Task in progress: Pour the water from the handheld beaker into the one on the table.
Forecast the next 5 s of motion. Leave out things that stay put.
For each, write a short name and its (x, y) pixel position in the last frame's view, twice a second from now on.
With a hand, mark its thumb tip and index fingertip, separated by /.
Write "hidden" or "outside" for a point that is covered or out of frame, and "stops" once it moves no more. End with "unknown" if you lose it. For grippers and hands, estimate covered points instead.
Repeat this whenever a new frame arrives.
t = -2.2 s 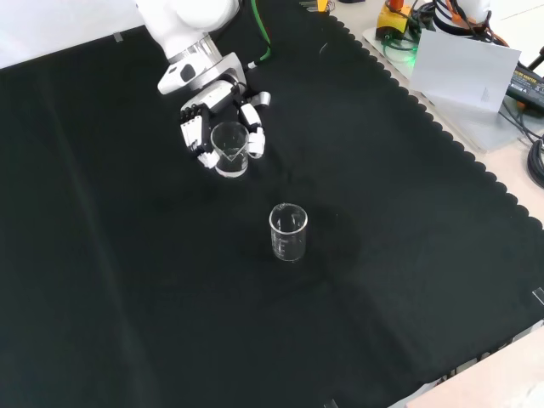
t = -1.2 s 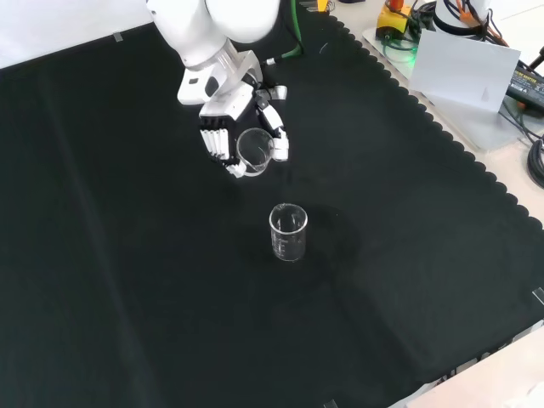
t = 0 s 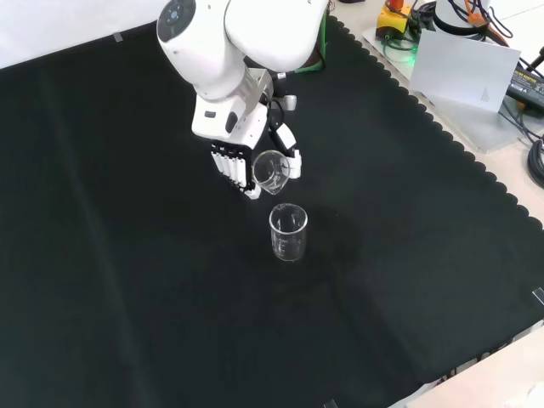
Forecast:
clear glass beaker: (270, 171) (275, 177) (276, 180) (277, 182) (277, 180) (278, 179) (280, 180) (282, 181) (284, 182) stops
white five-fingered robot hand: (294, 173)/(255, 196) (298, 178)/(260, 201) (299, 182)/(262, 204) (300, 183)/(263, 205) (300, 181)/(262, 203) (300, 180)/(263, 202) (302, 181)/(265, 204) (305, 182)/(267, 206) (306, 183)/(268, 207) stops

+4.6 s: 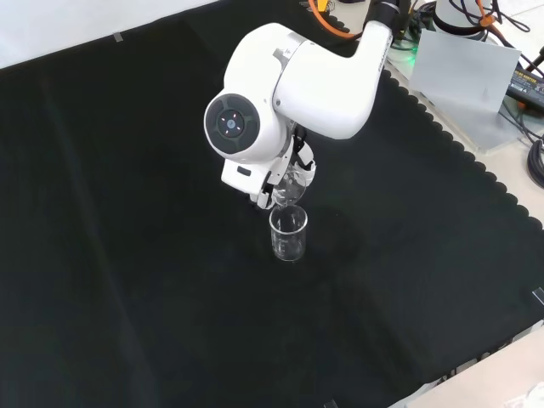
clear glass beaker: (286, 181) (289, 182) (289, 183) (291, 184) (292, 185) (293, 186) (296, 185) stops
white five-fingered robot hand: (309, 182)/(270, 207) (310, 182)/(272, 207) (311, 183)/(272, 209) (312, 184)/(273, 211) (313, 184)/(274, 212) (313, 185)/(275, 213) (316, 183)/(278, 211) stops

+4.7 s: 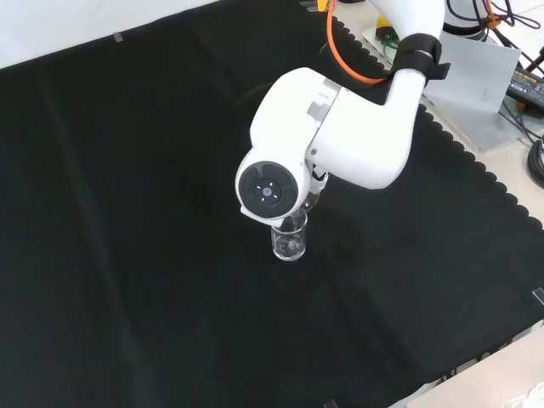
white five-fingered robot hand: (318, 188)/(280, 214) (316, 186)/(279, 213) (314, 185)/(277, 211) (315, 184)/(277, 210) stops

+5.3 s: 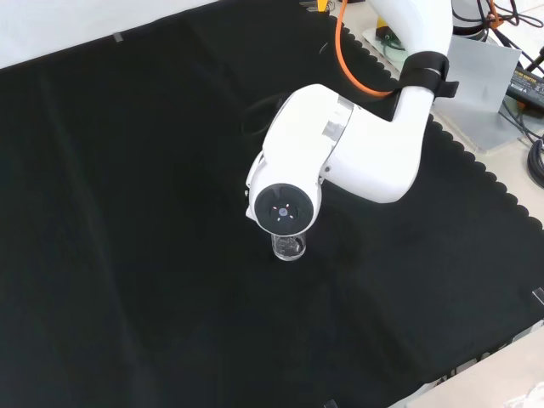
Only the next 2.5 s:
clear glass beaker: hidden hidden hidden (289, 177) (282, 173) (271, 172)
white five-fingered robot hand: (313, 184)/(277, 210) (309, 182)/(273, 208) (312, 177)/(275, 204) (309, 175)/(270, 201) (303, 174)/(265, 198) (293, 174)/(253, 196)

